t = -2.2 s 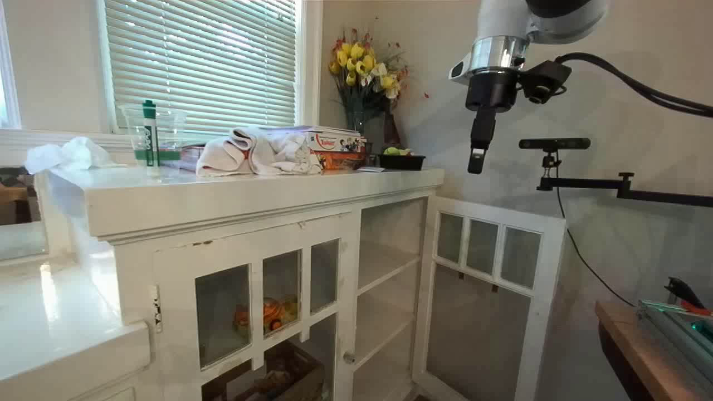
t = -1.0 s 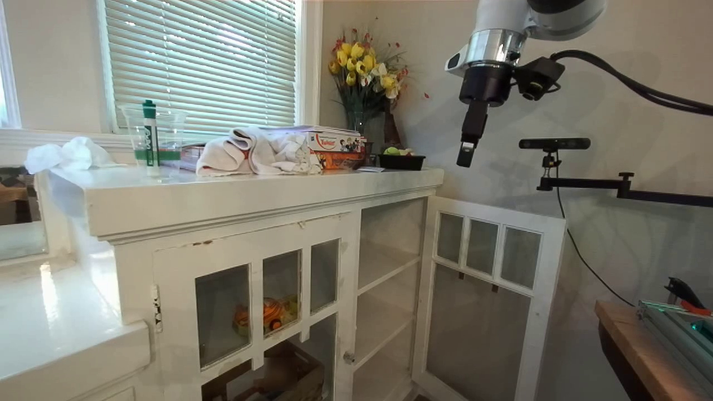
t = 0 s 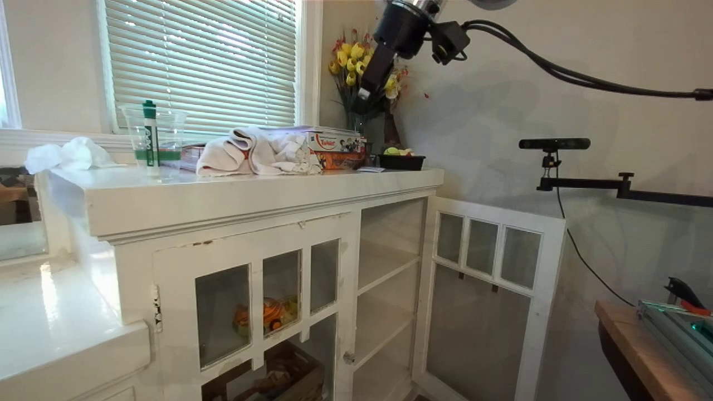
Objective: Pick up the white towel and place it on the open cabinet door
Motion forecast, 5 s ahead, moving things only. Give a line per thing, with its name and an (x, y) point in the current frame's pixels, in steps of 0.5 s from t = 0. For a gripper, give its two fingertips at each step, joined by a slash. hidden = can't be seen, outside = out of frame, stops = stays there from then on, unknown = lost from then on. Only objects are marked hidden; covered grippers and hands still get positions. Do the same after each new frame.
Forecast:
white towel: (260, 154) (260, 154) (260, 154) (260, 154) (260, 154) (260, 154) (260, 154) (260, 154) (259, 154) (252, 143) (251, 123)
gripper: (363, 113)/(357, 113) (307, 103)/(301, 109) (269, 107)/(260, 116) (271, 119)/(259, 126) (261, 136)/(247, 145) (242, 137)/(226, 146) (225, 157)/(207, 167) (213, 166)/(199, 174) (204, 171)/(201, 173) (193, 141)/(192, 142) (200, 3)/(199, 3)

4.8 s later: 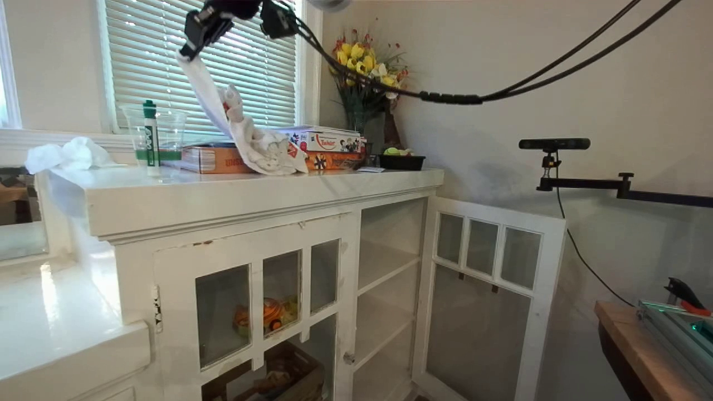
white towel: (245, 130) (260, 111) (275, 91) (322, 106) (358, 126) (326, 185) (327, 197) (381, 172) (451, 137) (441, 143) (419, 156)
gripper: (186, 58)/(185, 58) outside outside outside outside outside outside (380, 9)/(378, 8) outside outside (444, 5)/(443, 5)

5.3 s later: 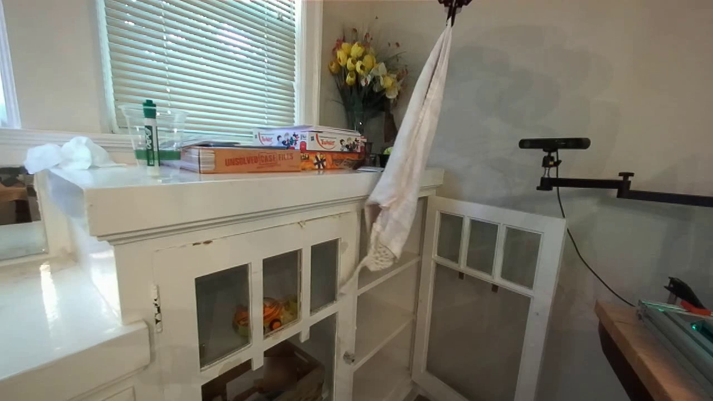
white towel: (407, 163) (475, 165) (467, 149) (473, 134) (522, 122) (520, 125) (519, 127) (526, 119) (526, 121) (523, 132) (523, 148)
gripper: (450, 25)/(449, 25) (453, 43)/(452, 42) (463, 45)/(462, 45) (511, 9)/(510, 9) outside outside outside outside outside (540, 18)/(539, 18) (547, 30)/(546, 30)

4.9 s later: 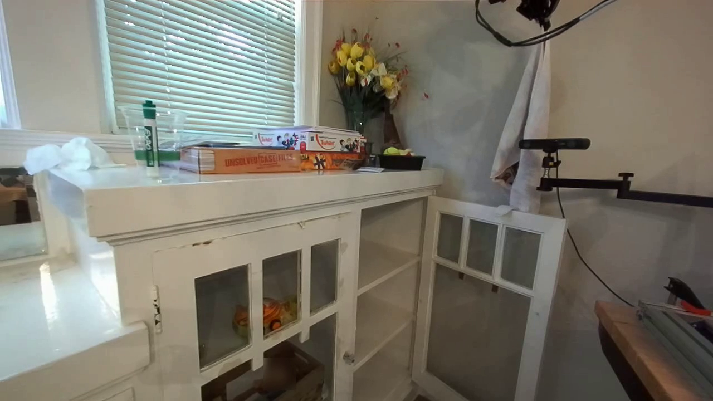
white towel: (524, 143) (523, 161) (513, 178) (508, 188) (506, 193) (502, 196) (497, 200) (491, 210) (489, 230) (491, 245) (491, 245)
gripper: (547, 27)/(546, 27) (537, 45)/(536, 46) (522, 72)/(521, 72) (520, 85)/(520, 86) (517, 92)/(516, 92) (508, 94)/(507, 94) (492, 103)/(491, 103) (478, 116)/(477, 117) (491, 110)/(477, 112) (513, 58)/(484, 61) (481, 45)/(450, 45)

